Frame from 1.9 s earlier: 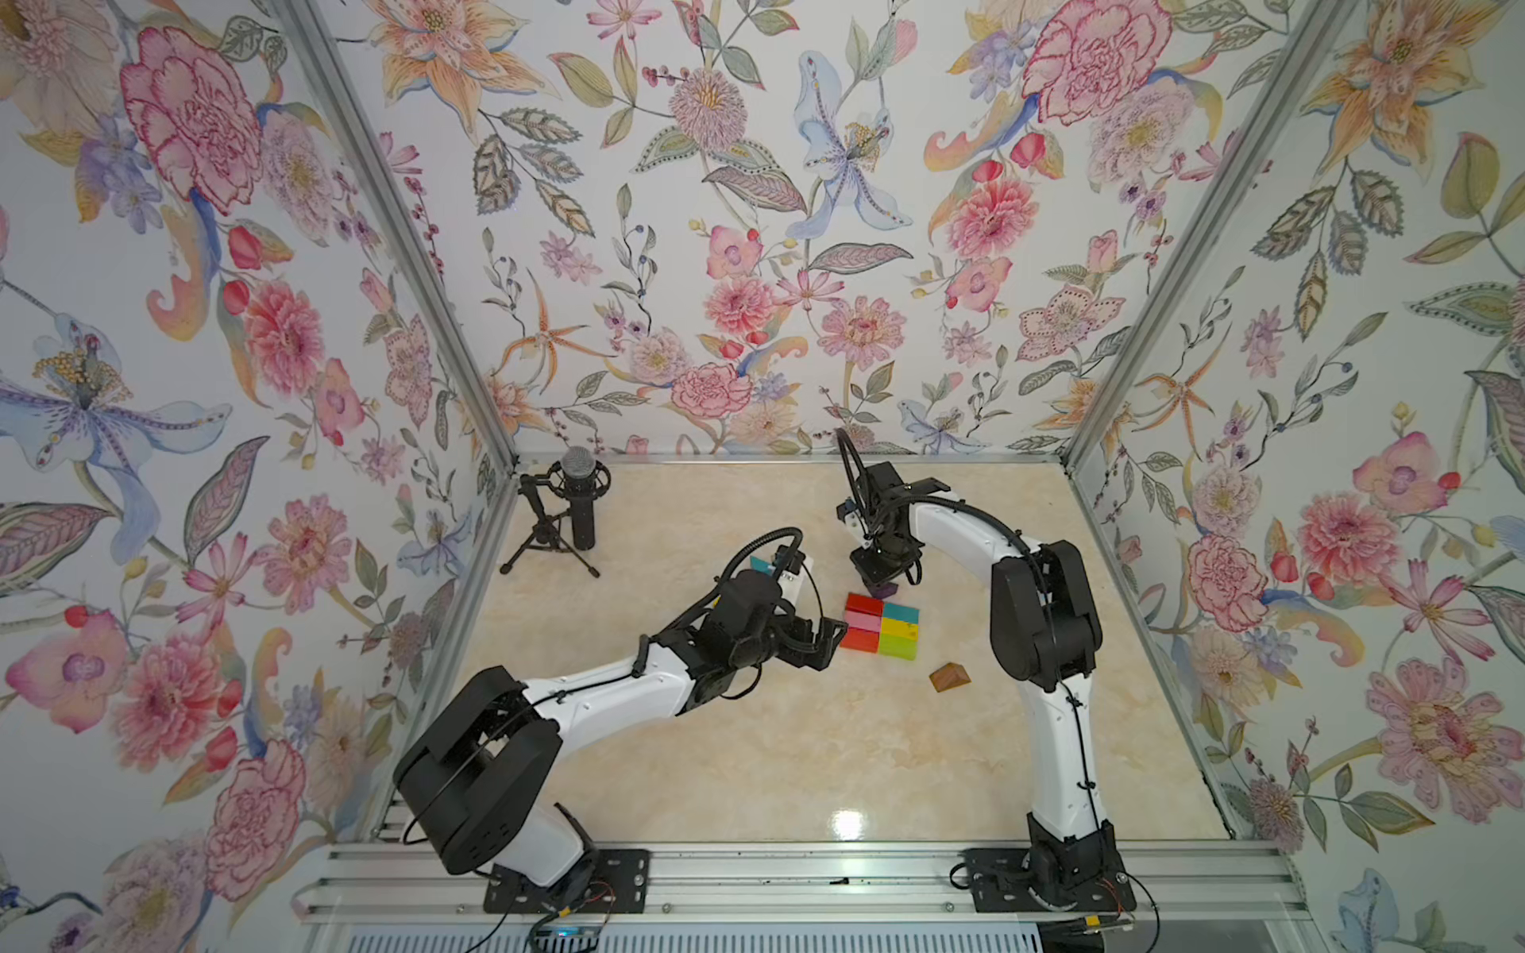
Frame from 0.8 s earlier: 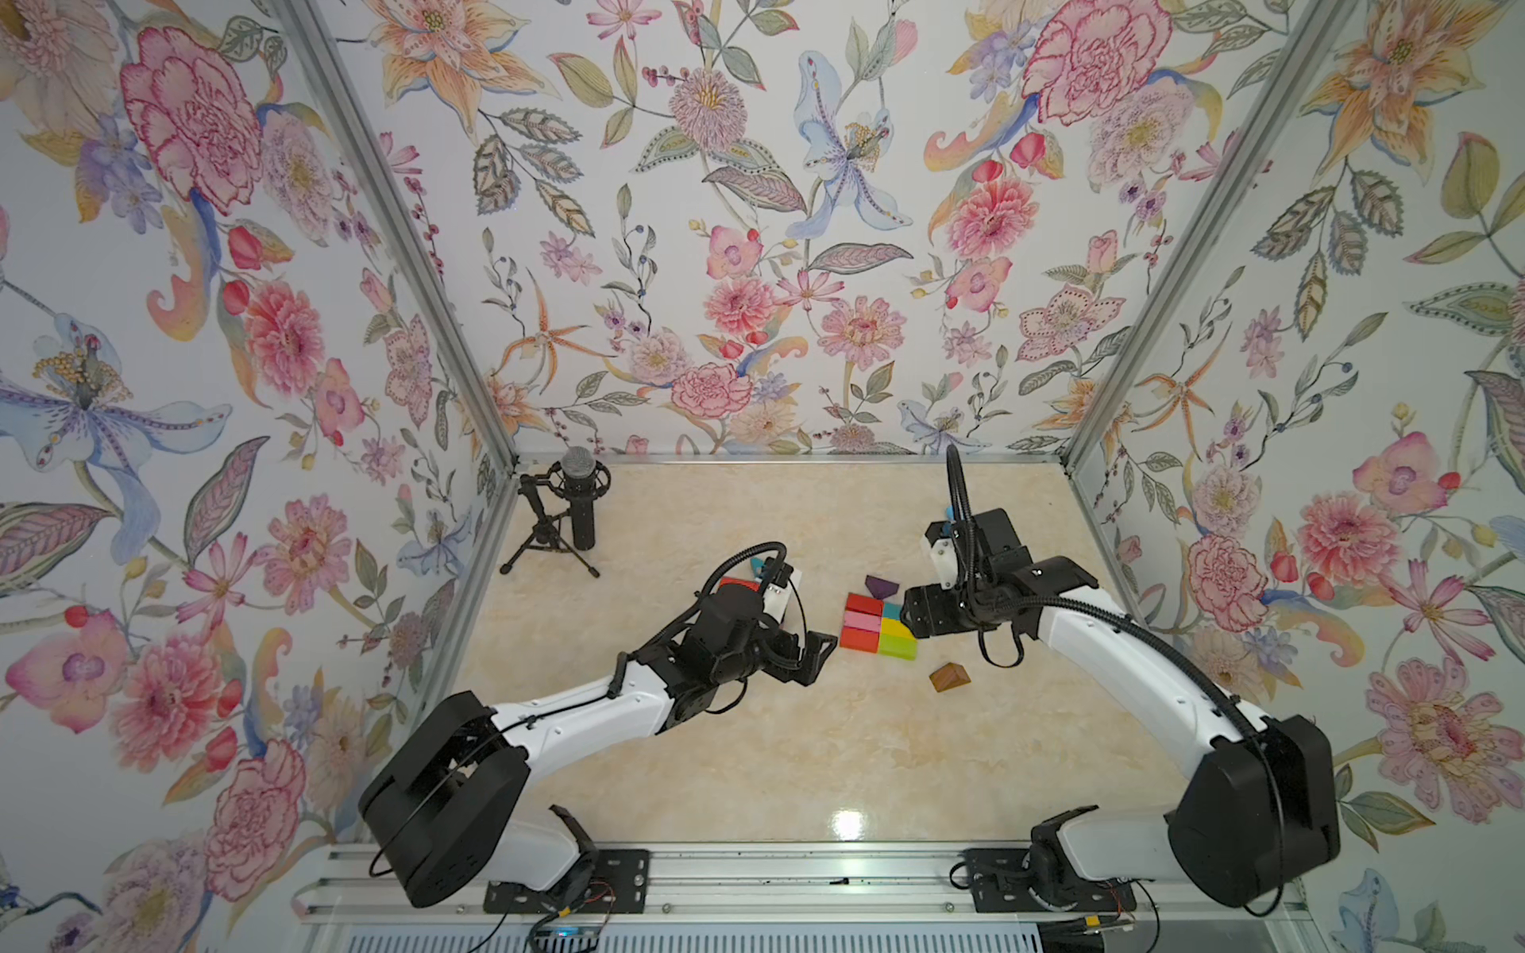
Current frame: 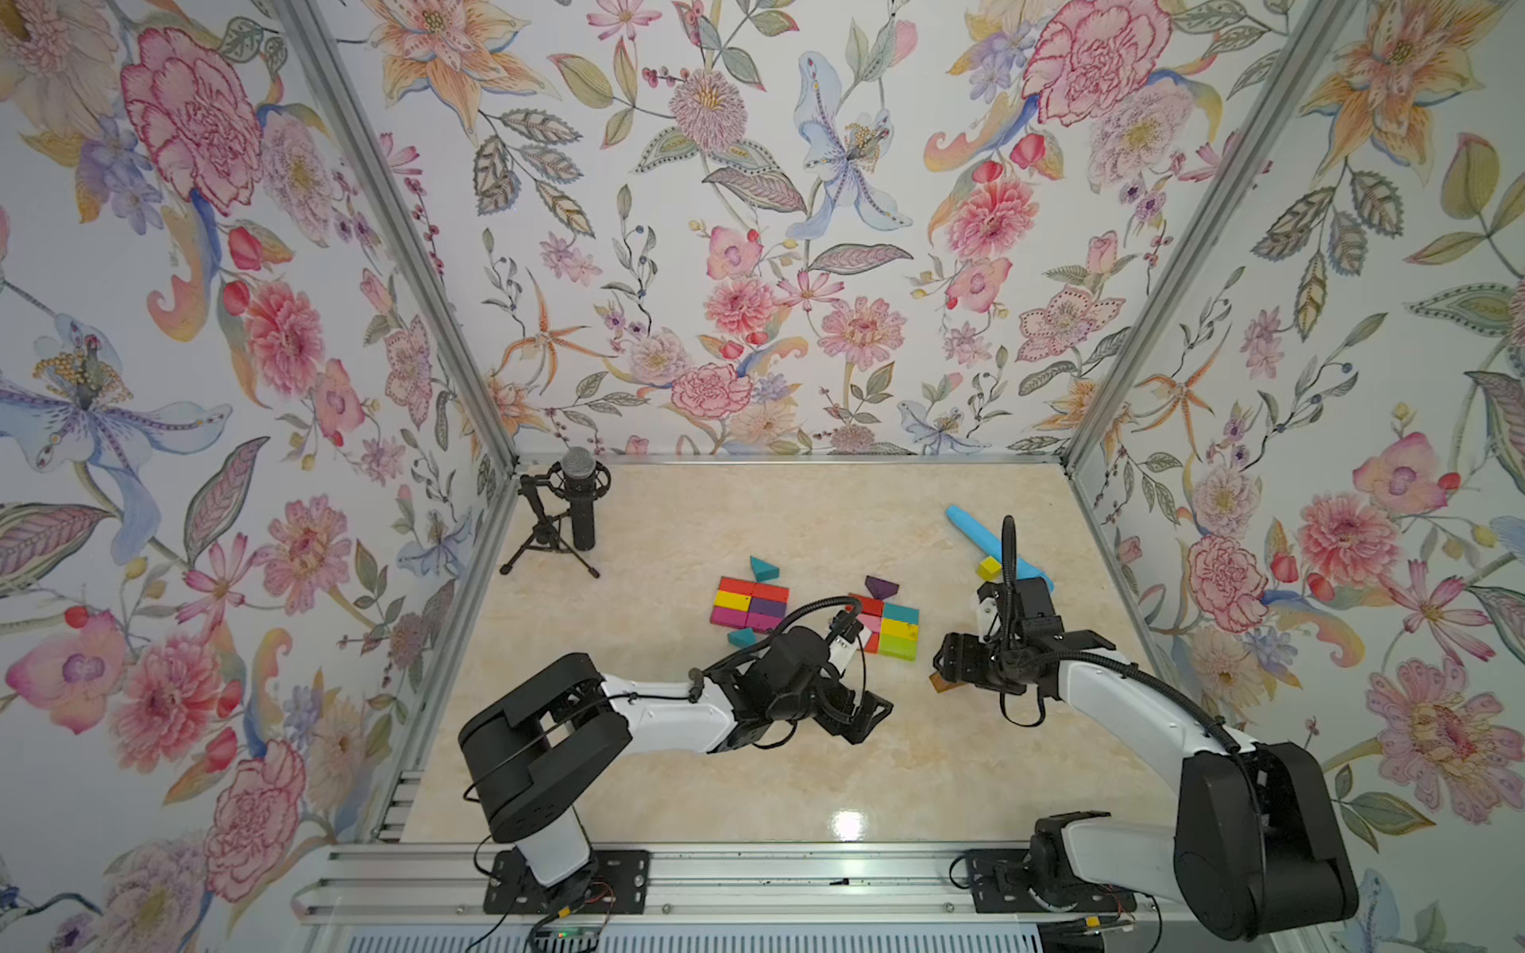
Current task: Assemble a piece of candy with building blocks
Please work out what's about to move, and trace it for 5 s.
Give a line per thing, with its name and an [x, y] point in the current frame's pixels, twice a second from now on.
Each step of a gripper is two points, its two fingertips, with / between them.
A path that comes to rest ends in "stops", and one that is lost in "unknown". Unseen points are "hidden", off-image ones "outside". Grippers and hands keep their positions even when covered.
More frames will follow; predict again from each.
brown wedge block: [948, 677] [924, 681] hidden hidden hidden hidden [893, 690] [869, 680] stops
robot's left gripper: [847, 674]/[891, 710] [855, 680]/[899, 718] [836, 686]/[880, 721] [825, 675]/[868, 706] [824, 676]/[866, 705] [824, 675]/[867, 704] [827, 676]/[870, 724] [825, 656]/[861, 720] [826, 653]/[854, 709] [834, 667]/[852, 707] [844, 655]/[873, 686]
robot's right gripper: [935, 662]/[976, 671] [912, 686]/[945, 691] [900, 672]/[947, 671] [901, 690]/[944, 680] [904, 685]/[933, 677] [905, 685]/[923, 681] [875, 690]/[890, 690] [840, 675]/[847, 678] [836, 693]/[841, 695] [836, 691]/[840, 693] [889, 650]/[924, 657]

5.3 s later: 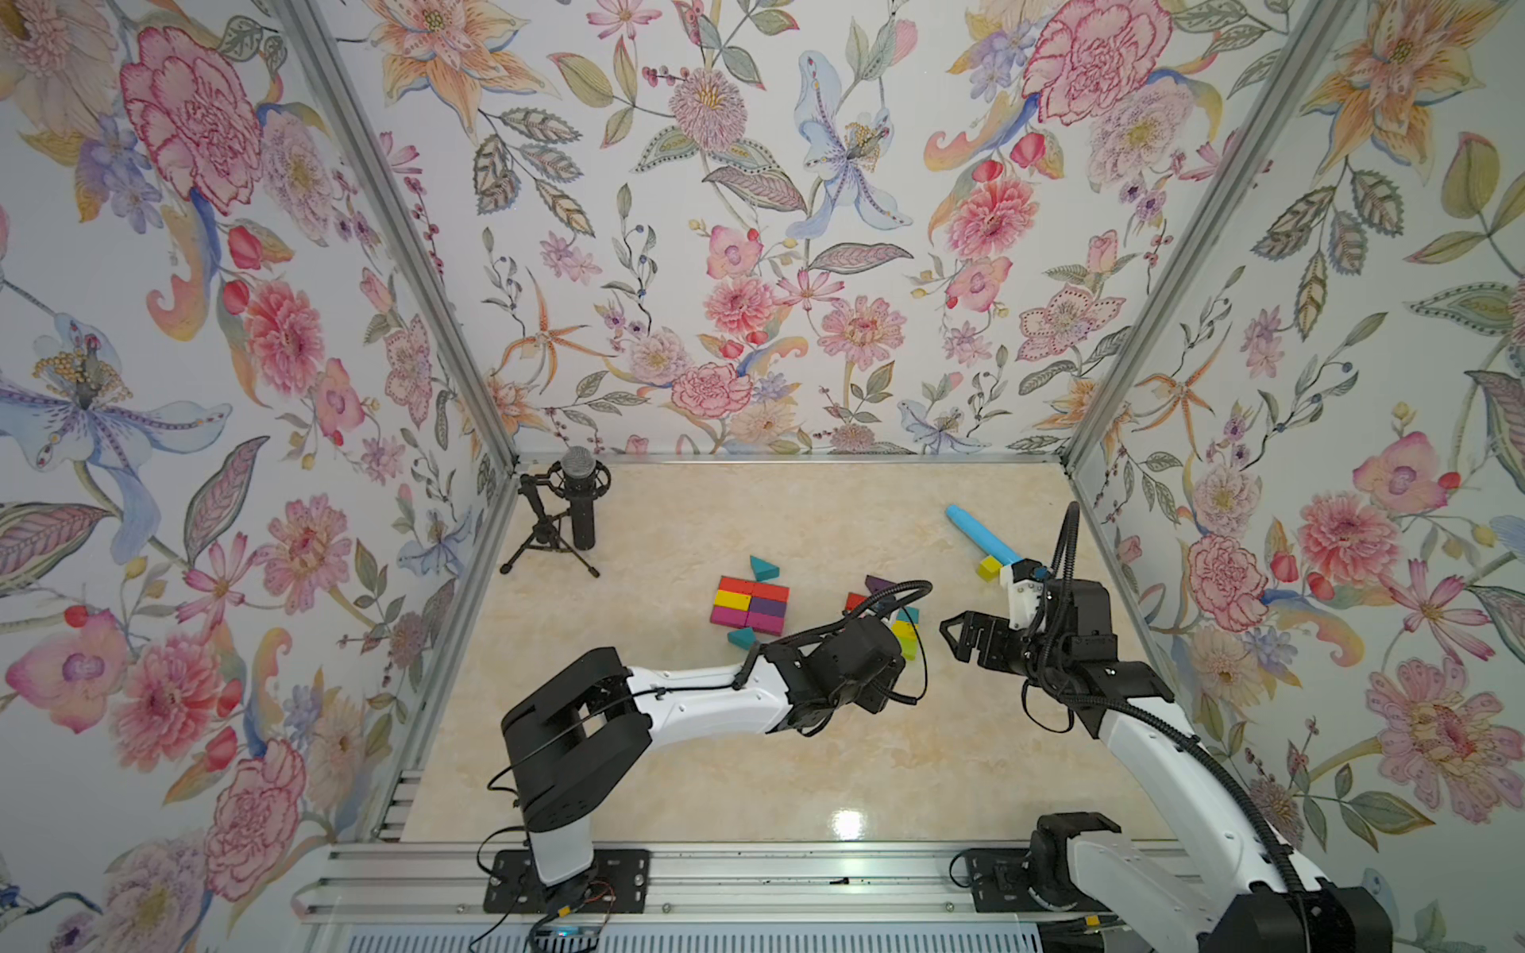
robot's left gripper: [860, 652]/[895, 672] [864, 660]/[899, 677] [859, 660]/[893, 674] [862, 656]/[897, 669] [861, 656]/[896, 669] [860, 656]/[897, 668] [854, 658]/[902, 673] [814, 628]/[877, 648] [659, 584]/[722, 588] [555, 603]/[616, 580] [505, 624]/[569, 602]
robot's right gripper: [941, 627]/[991, 637] [984, 615]/[1039, 633] [989, 614]/[1042, 633] [995, 610]/[1046, 630] [999, 609]/[1048, 630] [999, 609]/[1048, 630] [997, 608]/[1045, 628] [923, 627]/[972, 629] [961, 621]/[1015, 623] [971, 608]/[1025, 605] [974, 581]/[1028, 578]

